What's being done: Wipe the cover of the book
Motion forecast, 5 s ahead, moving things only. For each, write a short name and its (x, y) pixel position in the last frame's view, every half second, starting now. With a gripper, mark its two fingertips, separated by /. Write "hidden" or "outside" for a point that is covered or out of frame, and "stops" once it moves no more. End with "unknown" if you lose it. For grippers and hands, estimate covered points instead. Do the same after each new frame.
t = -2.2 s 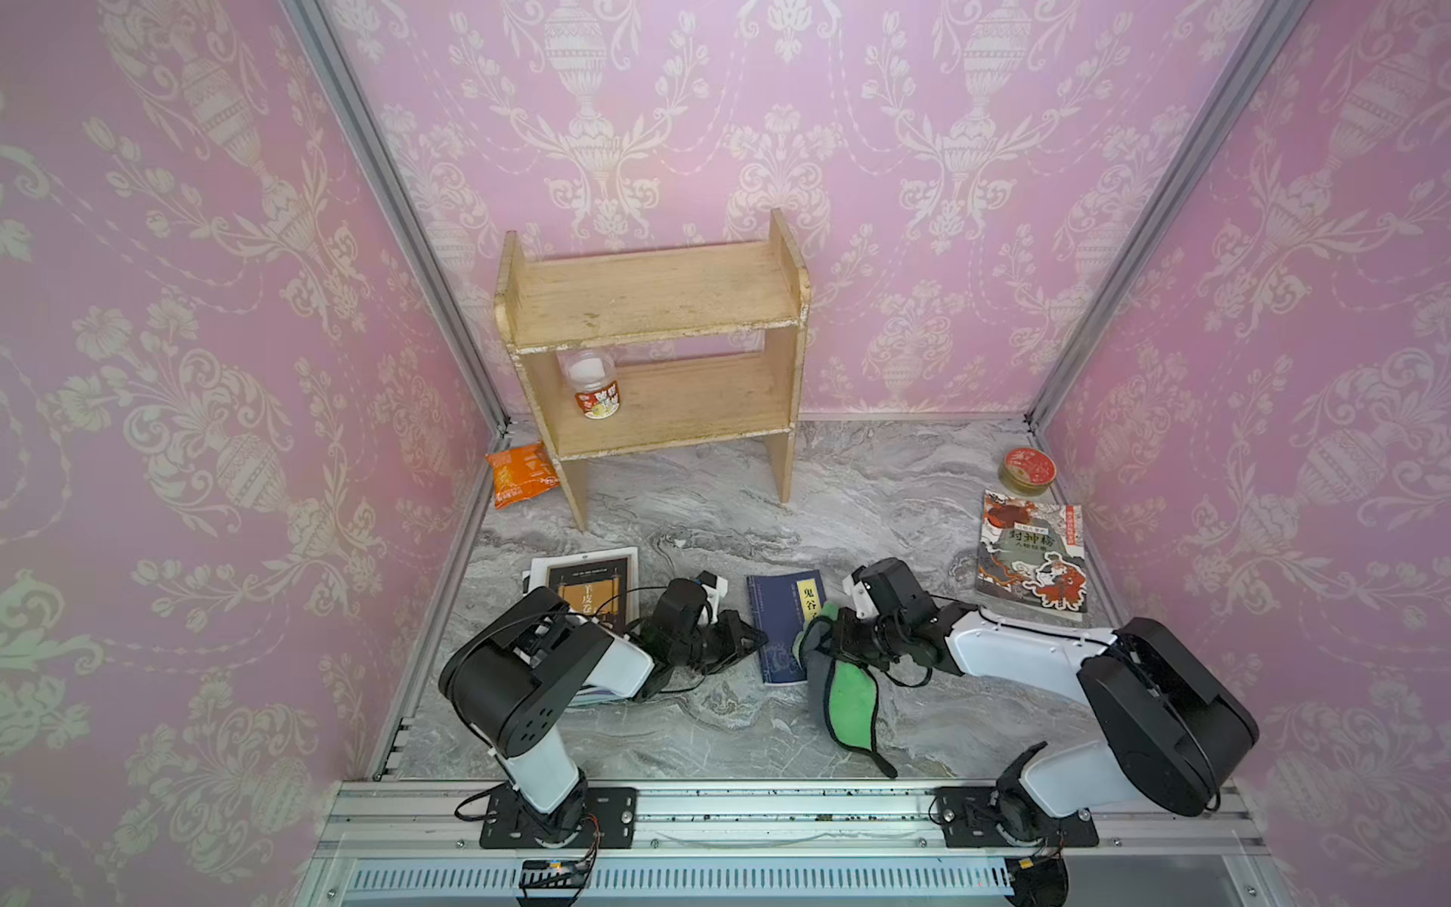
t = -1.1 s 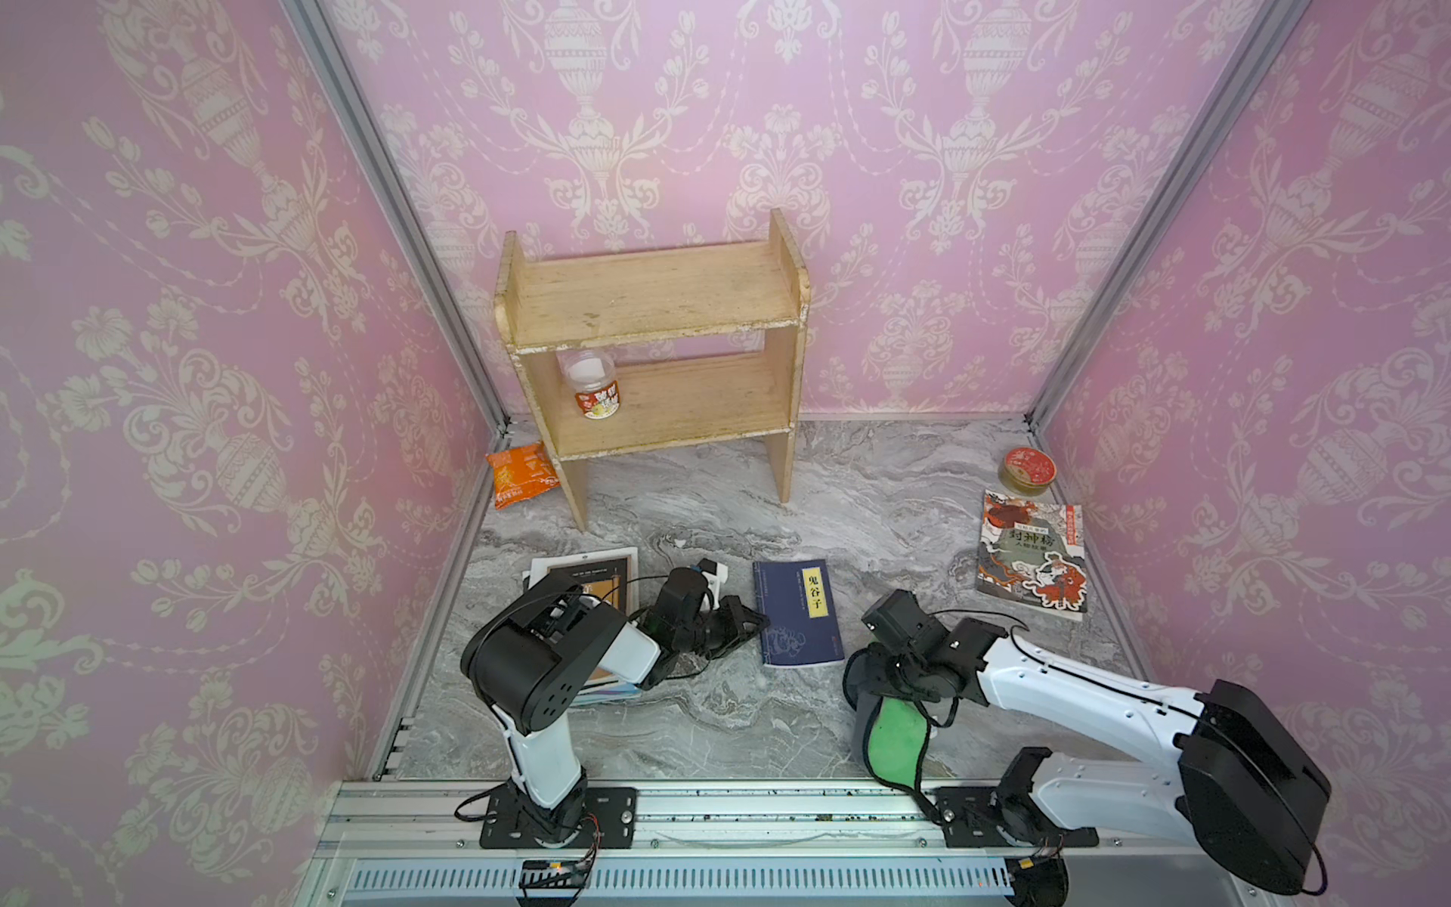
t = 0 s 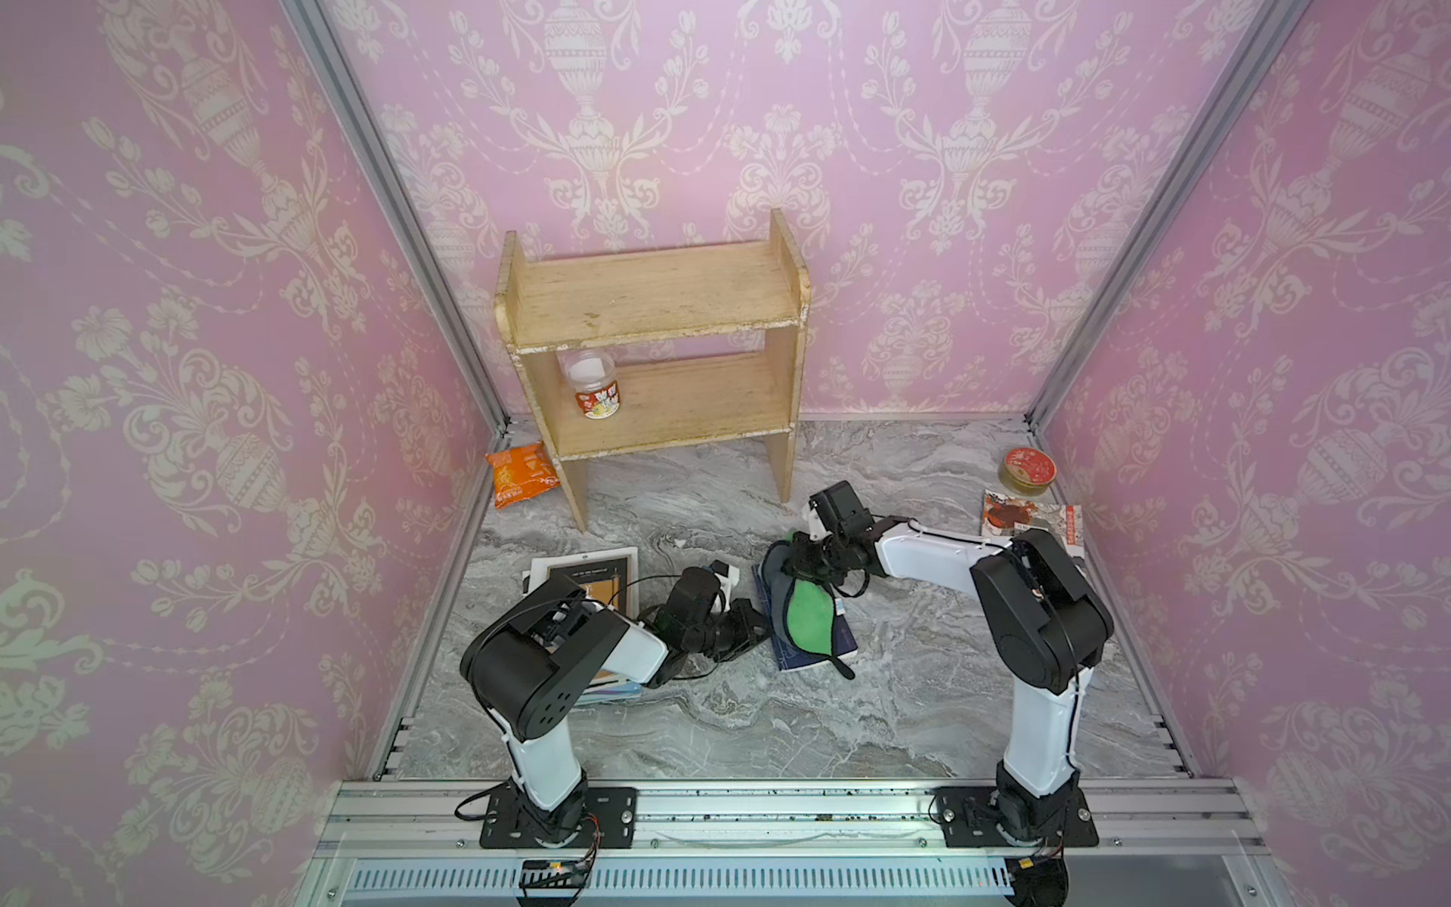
green and grey cloth: (800, 603) (825, 653) (855, 668) (814, 642) (747, 638) (693, 635) (700, 641) (766, 633) (973, 579) (1048, 597) (1012, 595)
dark blue book: (803, 614) (798, 619) (772, 605) (712, 590) (656, 588) (610, 589) (595, 602) (574, 617) stops
red and grey illustrated book: (1032, 553) (1032, 553) (1032, 553) (1032, 553) (1032, 553) (1032, 553) (1032, 553) (1032, 553) (1031, 553) (1016, 542) (962, 532)
robot's left gripper: (776, 630)/(778, 628) (772, 633)/(775, 632) (751, 605)/(754, 604) (684, 596)/(688, 595) (616, 601)/(621, 600) (594, 595)/(599, 594) (551, 594)/(614, 578) (602, 578)/(654, 560) (706, 573)/(754, 568) (731, 576)/(776, 574) (777, 585)/(822, 585)
robot's right gripper: (782, 570)/(785, 571) (804, 619)/(806, 620) (848, 633)/(851, 635) (790, 606)/(794, 606) (695, 596)/(698, 596) (658, 608)/(661, 608) (651, 615)/(654, 615) (733, 606)/(737, 606) (1007, 534)/(1010, 536) (1082, 599)/(1084, 602) (1015, 566)/(1018, 568)

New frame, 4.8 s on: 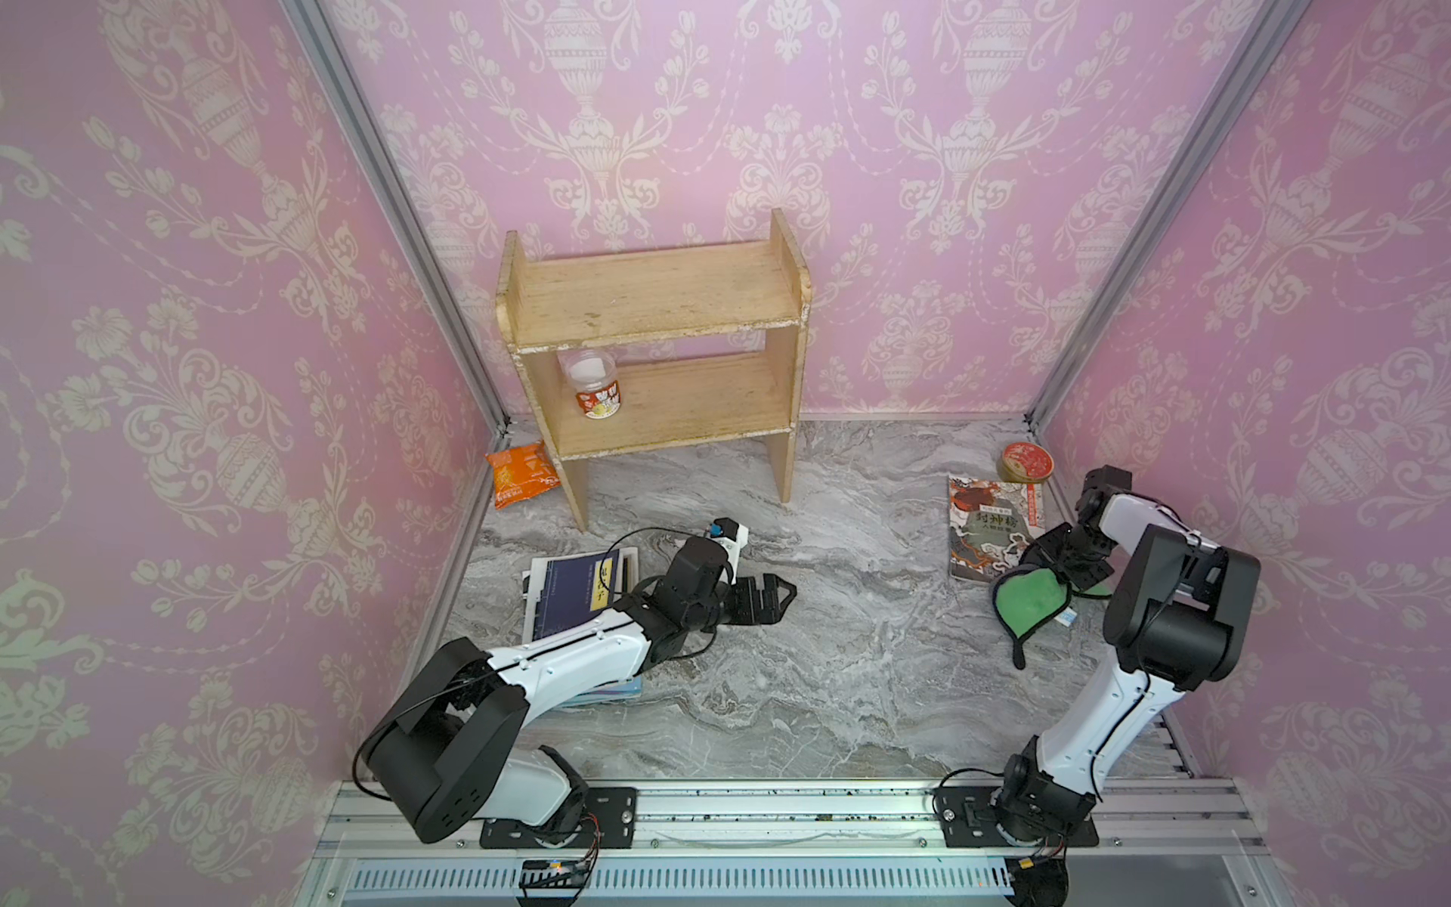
green and grey cloth: (1036, 592) (975, 599) (931, 621) (915, 642) (903, 650) (893, 652) (844, 638) (832, 631) (823, 626) (800, 619) (821, 623)
red and grey illustrated book: (995, 528) (911, 537) (856, 560) (842, 569) (835, 569) (824, 612) (818, 633) stops
robot's left gripper: (749, 592)/(795, 592) (816, 572)/(860, 571) (830, 591)/(854, 584) (824, 597)/(836, 591) (809, 595)/(811, 595) (784, 649)/(785, 648) (775, 666)/(776, 666) stops
robot's right gripper: (1049, 574)/(1052, 577) (976, 570)/(979, 572) (923, 588)/(926, 590) (906, 610)/(909, 612) (892, 616)/(895, 618) (886, 601)/(889, 602) (836, 602)/(840, 602) (779, 587)/(782, 588) (831, 589)/(834, 590) (791, 581)/(794, 582) (779, 579)/(782, 580)

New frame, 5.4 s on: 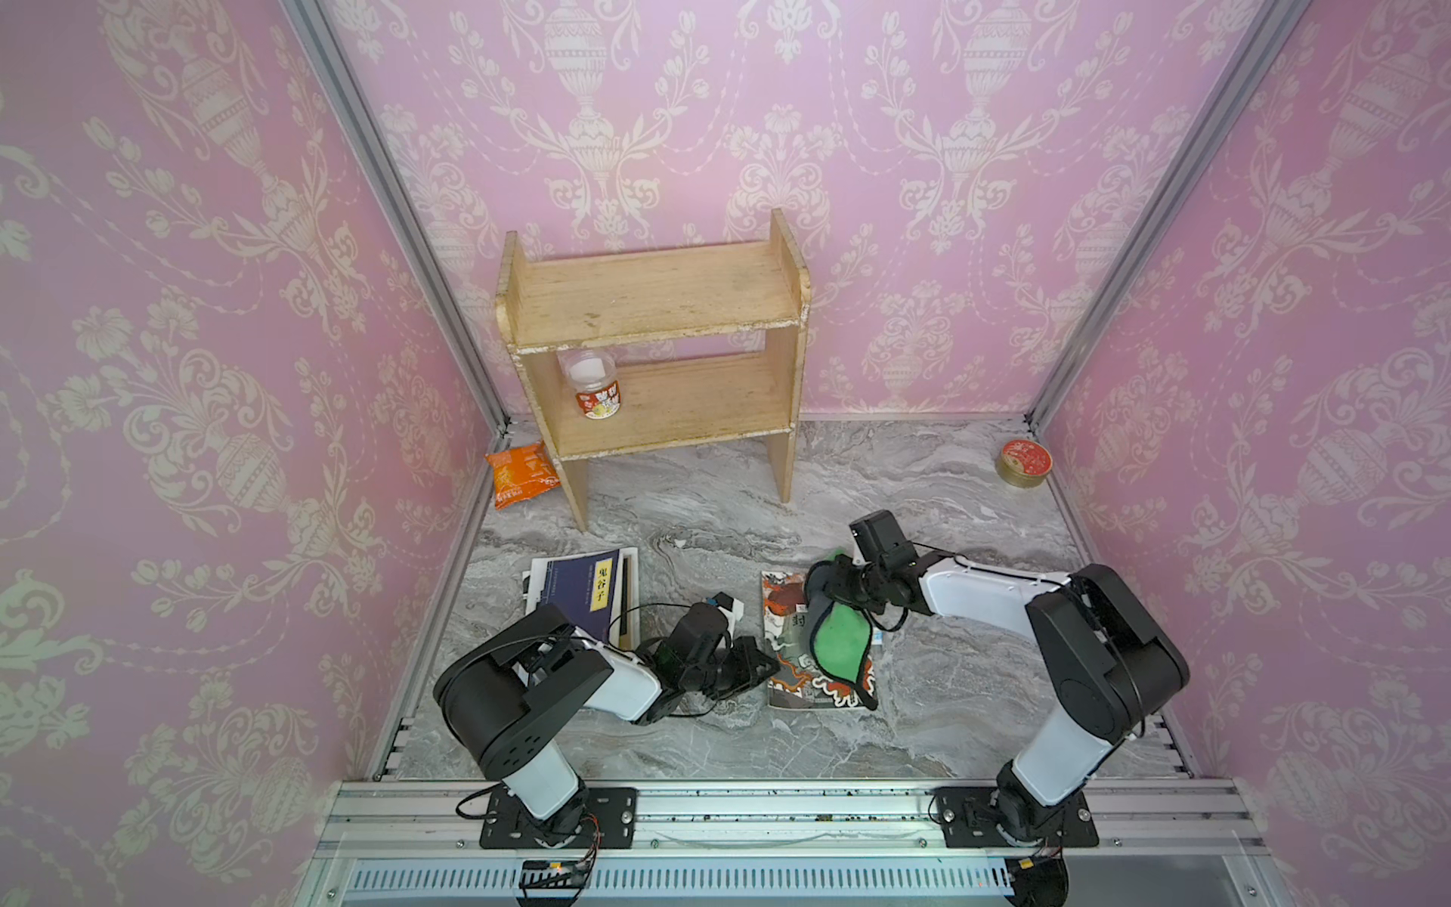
green and grey cloth: (837, 626) (813, 640) (807, 653) (851, 667) (861, 666) (855, 658) (806, 671) (845, 666) (859, 676) (809, 709) (820, 716)
robot's left gripper: (776, 668)/(777, 667) (776, 668)/(777, 667) (777, 668)/(778, 667) (777, 668)/(778, 667) (761, 632)/(774, 623) (770, 582)/(772, 580) (767, 591)/(768, 591) stops
robot's right gripper: (825, 590)/(828, 591) (760, 606)/(763, 607) (830, 614)/(834, 615) (830, 624)/(833, 625) (851, 625)/(854, 627) (841, 617)/(844, 618) (765, 636)/(768, 637) (809, 631)/(811, 631) (841, 634)/(844, 635) (772, 675)/(776, 675) (806, 675)/(810, 675)

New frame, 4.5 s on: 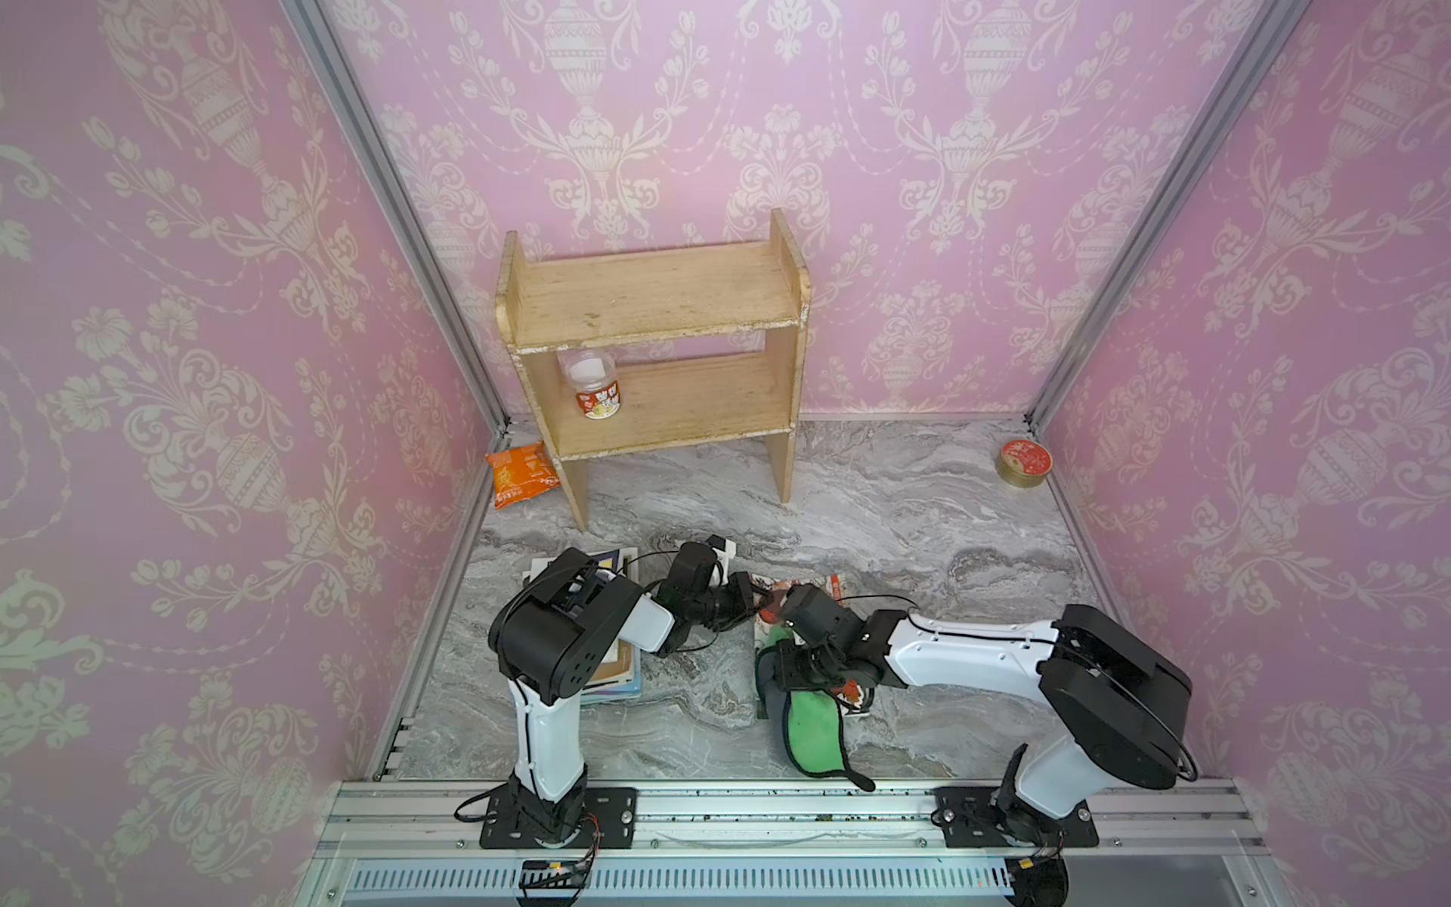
green and grey cloth: (805, 712) (821, 717) (861, 713) (801, 732) (860, 727) (869, 691) (866, 652) (878, 735) (862, 689) (847, 670) (841, 667)
red and grey illustrated book: (809, 642) (809, 642) (805, 640) (803, 639) (803, 639) (804, 644) (805, 650) (799, 639) (792, 621) (778, 621) (770, 618)
robot's left gripper: (771, 599)/(772, 598) (772, 597)/(774, 597) (768, 595)/(769, 594) (766, 595)/(767, 594) (768, 592)/(769, 592) (770, 589)/(771, 588) (772, 599)/(773, 598) (774, 590)/(775, 589) (769, 569)/(770, 568) (754, 613)/(764, 603) (749, 667)/(759, 660)
robot's right gripper: (779, 673)/(782, 673) (794, 678)/(798, 678) (835, 673)/(838, 673) (759, 697)/(762, 696) (845, 688)/(848, 689) (828, 614)/(831, 615) (843, 594)/(846, 595) (851, 702)/(854, 702) (848, 644)/(852, 644) (827, 633)/(830, 634) (819, 629)/(822, 630)

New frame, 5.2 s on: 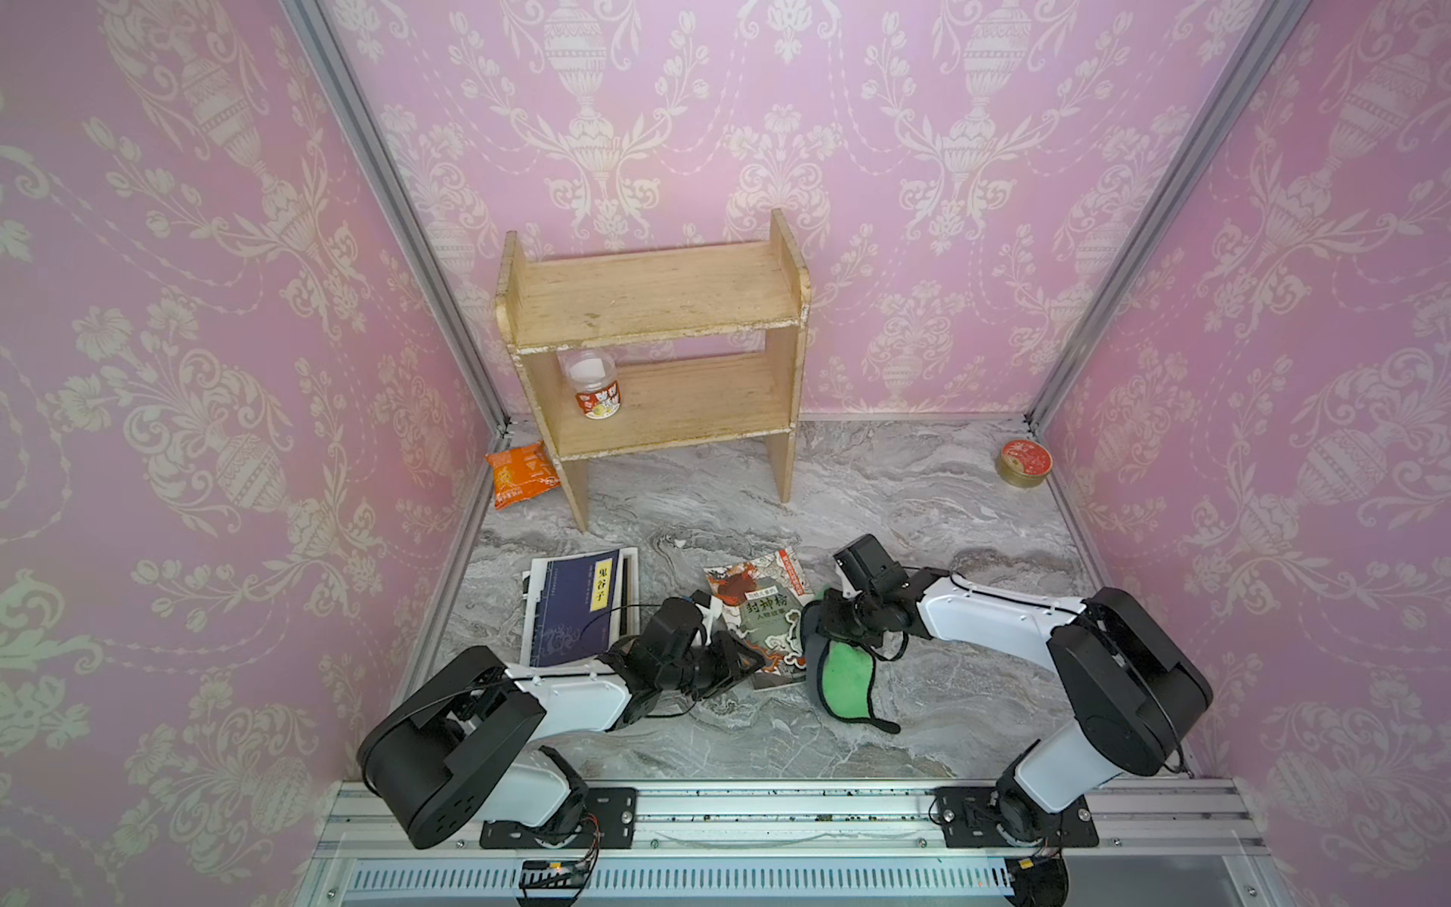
green and grey cloth: (839, 667) (800, 647) (760, 628) (743, 597) (725, 601) (704, 609) (691, 619) (686, 630) (706, 627) (775, 578) (813, 565)
red and grey illustrated book: (769, 617) (768, 620) (767, 624) (766, 628) (704, 608) (637, 587) (602, 585) (589, 597) (577, 608) stops
robot's left gripper: (757, 668)/(764, 663) (745, 665)/(747, 663) (740, 669)/(741, 668) (736, 673)/(737, 672) (676, 594)/(678, 593) (608, 624)/(611, 623) (591, 627)/(594, 626) (551, 629)/(606, 609) (554, 607)/(614, 583) (701, 580)/(745, 575) (787, 559)/(809, 563)
robot's right gripper: (820, 629)/(823, 630) (808, 645)/(811, 646) (747, 637)/(750, 637) (711, 568)/(714, 568) (763, 580)/(766, 581) (691, 587)/(694, 587) (653, 610)/(656, 609) (648, 613)/(651, 612) (670, 618)/(673, 617) (743, 549)/(754, 553) (783, 530)/(794, 541)

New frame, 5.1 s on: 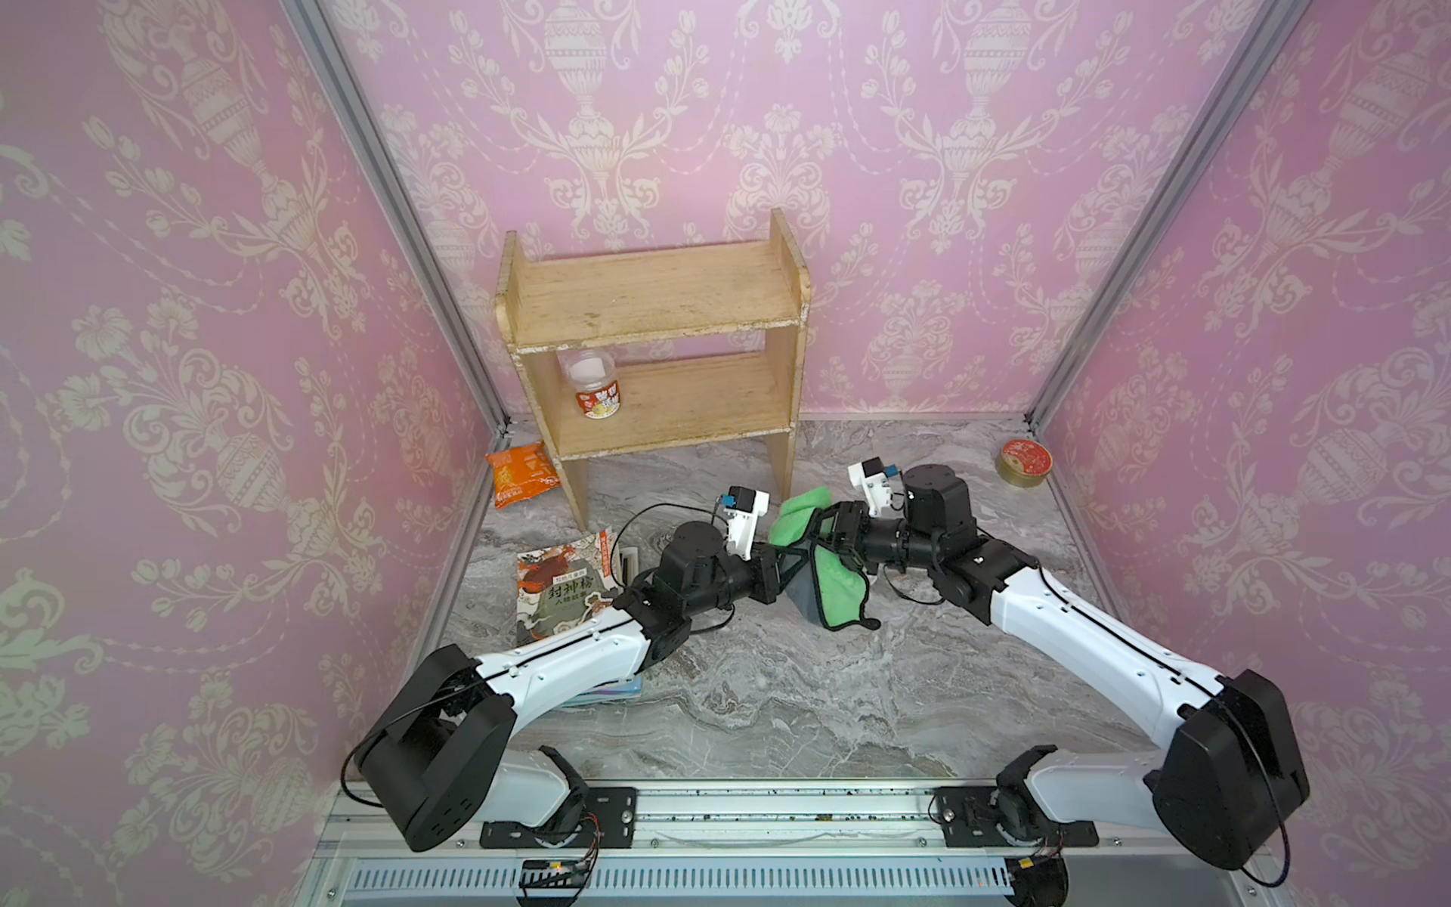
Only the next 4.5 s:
green and grey cloth: (821, 562) (814, 542) (780, 535) (748, 540) stops
robot's left gripper: (801, 553)/(807, 554) (786, 530)/(789, 530) (727, 529)/(776, 521) (674, 541)/(731, 544) (546, 534)/(604, 521) (533, 533)/(590, 523) (548, 545)/(604, 538) stops
robot's right gripper: (794, 525)/(804, 536) (891, 523)/(908, 538) (934, 550)/(960, 563) (937, 548)/(967, 560) (955, 547)/(1003, 562) (971, 549)/(1030, 569) (934, 544)/(991, 551) (932, 540)/(987, 545) (918, 538)/(971, 538) (918, 538)/(970, 538)

